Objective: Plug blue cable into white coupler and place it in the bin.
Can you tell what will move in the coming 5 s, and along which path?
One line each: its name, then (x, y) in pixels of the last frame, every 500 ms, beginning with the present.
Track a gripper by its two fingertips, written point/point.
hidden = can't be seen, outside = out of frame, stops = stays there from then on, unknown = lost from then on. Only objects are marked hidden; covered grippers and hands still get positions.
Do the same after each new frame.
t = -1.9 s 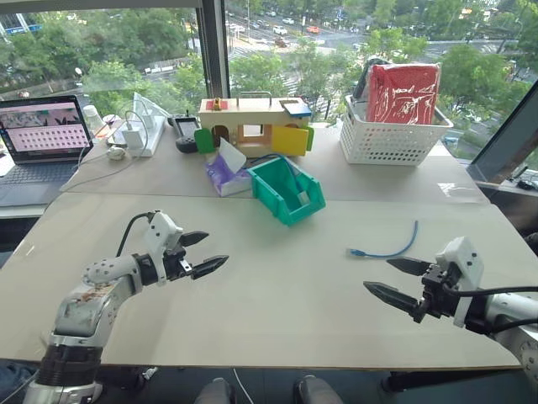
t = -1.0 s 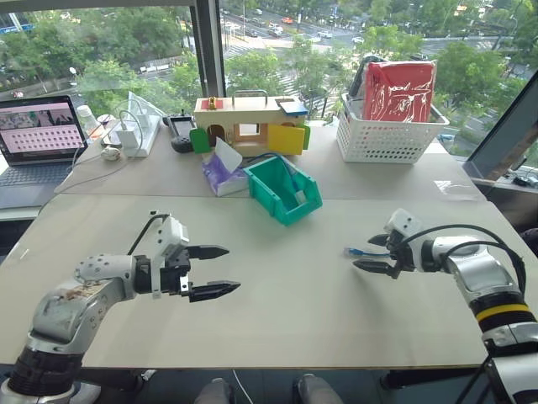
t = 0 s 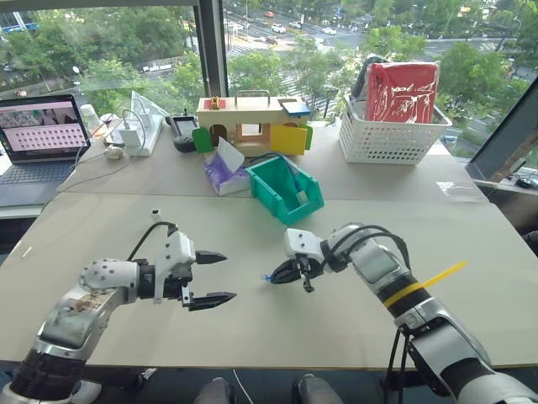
blue cable: (304, 268) (303, 267) (303, 266) (315, 260) (330, 255) (330, 250) (318, 244) (313, 243) (316, 245) (329, 235) (351, 207)
left gripper: (228, 258)/(237, 295) (249, 257)/(256, 292) (264, 270)/(267, 288) (283, 268)/(285, 278) (301, 263)/(302, 271) (305, 258)/(306, 268) (298, 256)/(298, 265) (295, 257)/(297, 265) (297, 259)/(300, 266) (285, 253)/(292, 263) (249, 236)/(269, 255)
right gripper: (271, 276)/(271, 282) (275, 235)/(270, 268) (302, 227)/(289, 259) (308, 248)/(296, 265) (314, 266)/(309, 268) (305, 258)/(301, 261) (293, 254)/(289, 257) (290, 247)/(286, 250) (296, 250)/(292, 251) (311, 244)/(306, 248) (333, 216)/(328, 219)

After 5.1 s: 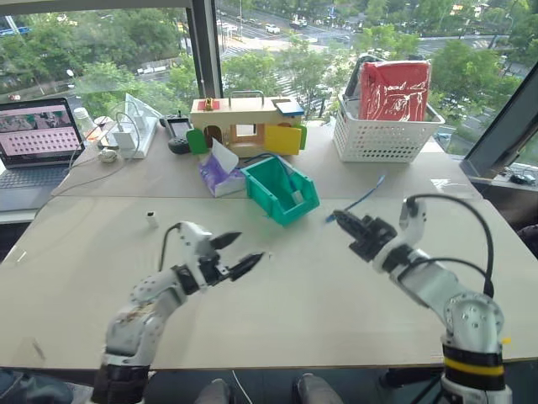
blue cable: (356, 202) (360, 176) (365, 150) (364, 140) (348, 168) (321, 224) (310, 226) (311, 230) (301, 226) (302, 236) (302, 242)
white coupler: (152, 219) (156, 218) (161, 217) (176, 219) (240, 234) (281, 265) (287, 270) (288, 271) (289, 273) (291, 282) (293, 287)
left gripper: (242, 233)/(264, 253) (209, 226)/(233, 239) (176, 220)/(203, 226) (172, 217)/(195, 219) (241, 232)/(250, 238) (282, 263)/(287, 272) (288, 269)/(294, 278) (288, 270)/(296, 279) (290, 271)/(298, 279) (292, 281)/(299, 290) (293, 286)/(301, 295)
right gripper: (337, 210)/(333, 214) (339, 187)/(335, 190) (341, 163)/(337, 167) (339, 155)/(335, 159) (326, 184)/(322, 190) (307, 240)/(303, 244) (293, 247)/(289, 252) (298, 251)/(294, 256) (294, 253)/(291, 258) (295, 264)/(292, 268) (297, 268)/(293, 273)

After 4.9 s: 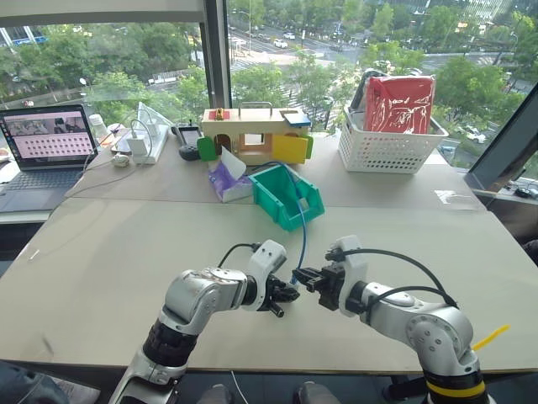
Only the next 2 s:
blue cable: (302, 242) (305, 242) (372, 140) (287, 136) (286, 164)
white coupler: (293, 287) (297, 287) (350, 186) (295, 186) (303, 199)
left gripper: (293, 286)/(300, 295) (297, 286)/(304, 295) (285, 265)/(309, 283) (246, 226)/(272, 238) (223, 205)/(251, 219)
right gripper: (296, 268)/(293, 273) (300, 268)/(297, 272) (358, 164)/(355, 169) (297, 167)/(294, 172) (324, 127)/(302, 139)

